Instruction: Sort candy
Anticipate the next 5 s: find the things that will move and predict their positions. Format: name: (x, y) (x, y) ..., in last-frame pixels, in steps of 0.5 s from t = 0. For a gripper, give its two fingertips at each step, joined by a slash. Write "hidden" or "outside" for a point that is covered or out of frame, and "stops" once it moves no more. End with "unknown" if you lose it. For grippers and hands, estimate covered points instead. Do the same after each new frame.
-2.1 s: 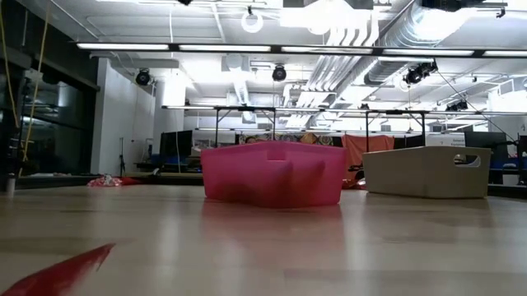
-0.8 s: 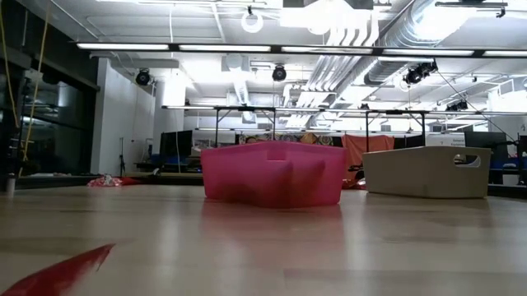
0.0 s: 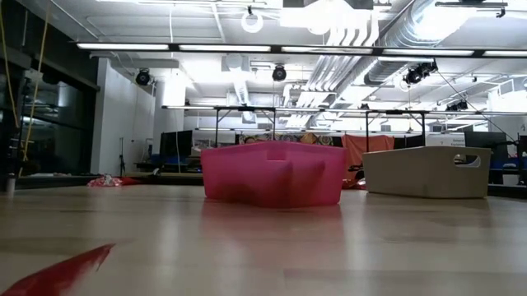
red and white candy packet: hidden hidden hidden (375, 12) (387, 74) (405, 122) hidden hidden hidden hidden hidden
robot's left gripper: outside outside outside (257, 21)/outside (257, 22)/(263, 1) (256, 27)/(262, 8) (255, 31)/(260, 11) (227, 16)/outside (221, 12)/outside (220, 38)/(225, 22) (216, 45)/(223, 30)
robot's right gripper: outside outside outside (375, 3)/(375, 4) (379, 70)/(379, 70) (403, 125)/(406, 126) (408, 127)/(425, 133) (391, 103)/(410, 113) (345, 105)/(363, 115) (357, 155)/(372, 153) (366, 177)/(380, 175)

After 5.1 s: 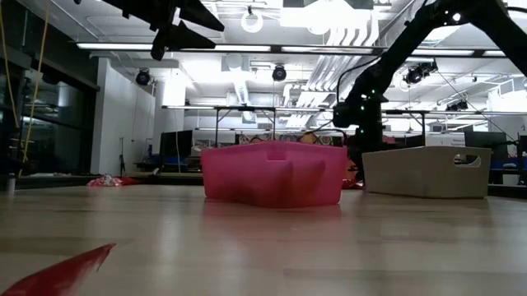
red candy packet: (361, 185) (378, 153) (395, 121) (408, 95) hidden hidden hidden hidden hidden hidden hidden
robot's left gripper: (216, 45)/(223, 30) (215, 44)/(222, 29) (203, 27)/(209, 13) (200, 37)/(205, 22) (199, 41)/(206, 26) (198, 42)/(206, 27) (199, 42)/(206, 26) (208, 20)/(211, 0) (162, 83)/(173, 76) (108, 139)/(121, 143) (104, 163)/(118, 164)
robot's right gripper: (366, 182)/(381, 180) (375, 179)/(376, 179) (369, 106)/(369, 106) (421, 104)/(421, 104) (435, 136)/(436, 136) (424, 137)/(438, 136) (341, 27)/(352, 44) outside/(321, 3) outside/(325, 19) outside/(328, 25) outside/(328, 23)

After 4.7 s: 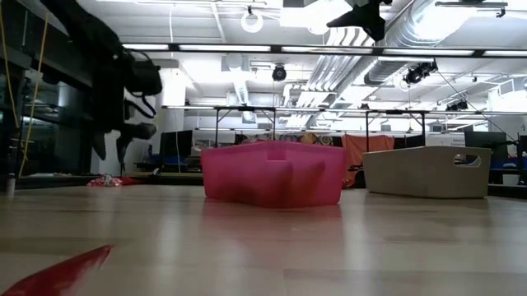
red and white candy packet: (105, 181) (105, 181) (105, 181) (126, 181) (177, 82) (217, 3) (222, 6) (245, 10) hidden hidden hidden
robot's left gripper: (106, 156)/(120, 159) (106, 164)/(118, 164) (107, 181)/(115, 182) (131, 180)/(131, 180) (195, 79)/(195, 79) outside outside (258, 3)/(258, 3) (393, 50)/(394, 50) (403, 106)/(405, 105) (311, 76)/(313, 73)
robot's right gripper: outside/(328, 25) outside/(328, 25) outside/(328, 25) outside/(329, 27) outside/(323, 17) outside/(321, 11) outside/(321, 11) outside outside outside outside

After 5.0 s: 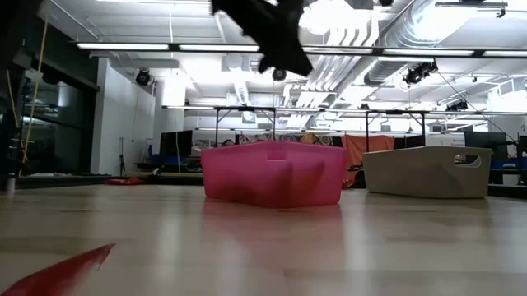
robot's left gripper: (311, 76)/(313, 73) (243, 40)/(244, 37) (221, 12)/(221, 8) outside outside outside outside outside outside outside outside
robot's right gripper: outside (444, 47)/(455, 71) outside outside outside outside (481, 25)/(481, 26) outside outside outside outside

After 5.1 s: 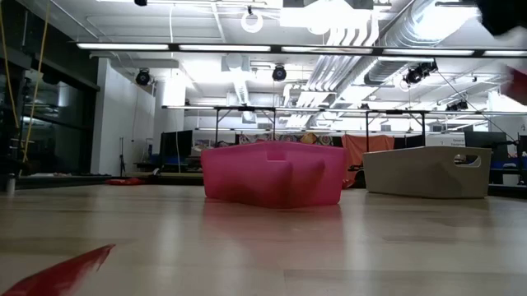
red candy packet: (519, 86) (429, 94) hidden hidden hidden hidden hidden hidden hidden hidden hidden
red candy packet: (339, 184) (339, 184) (339, 184) (339, 184) (339, 184) (339, 184) (339, 184) hidden (370, 114) (412, 142) hidden
robot's left gripper: outside outside outside outside outside (193, 4)/(193, 1) (198, 17)/(198, 14) (195, 6)/(195, 3) (180, 11)/(180, 7) (188, 30)/(189, 27) (207, 31)/(207, 28)
robot's right gripper: outside (425, 93)/(431, 94) (411, 108)/(425, 108) (373, 93)/(391, 102) (323, 43)/(335, 59) (324, 136)/(337, 140) (334, 187)/(346, 187) (334, 159)/(335, 159) (381, 114)/(382, 114) (412, 142)/(423, 143) (391, 121)/(409, 124)

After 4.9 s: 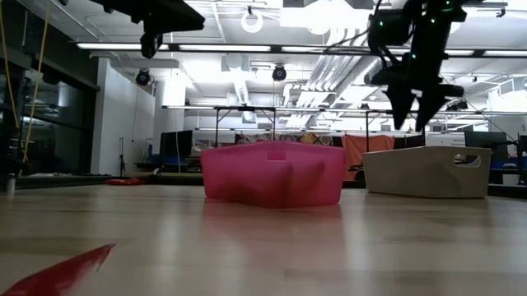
red candy packet: (125, 181) (125, 181) (125, 181) (125, 181) (125, 181) (125, 181) (127, 179) (139, 175) (161, 183) stops
robot's left gripper: (202, 27)/(203, 23) (171, 87)/(177, 86) (127, 144)/(142, 147) (123, 164)/(138, 169) (121, 166)/(134, 171) (122, 172)/(133, 179) (126, 181)/(128, 182) (142, 151)/(142, 151) (157, 111)/(157, 111) (149, 153)/(161, 156) (146, 179)/(162, 184)
robot's right gripper: (398, 129)/(417, 131) (364, 103)/(379, 108) (361, 102)/(379, 109) (360, 101)/(378, 109) (360, 101)/(378, 109) (360, 101)/(378, 109) (359, 101)/(378, 109) (356, 98)/(374, 107) (334, 79)/(348, 93) stops

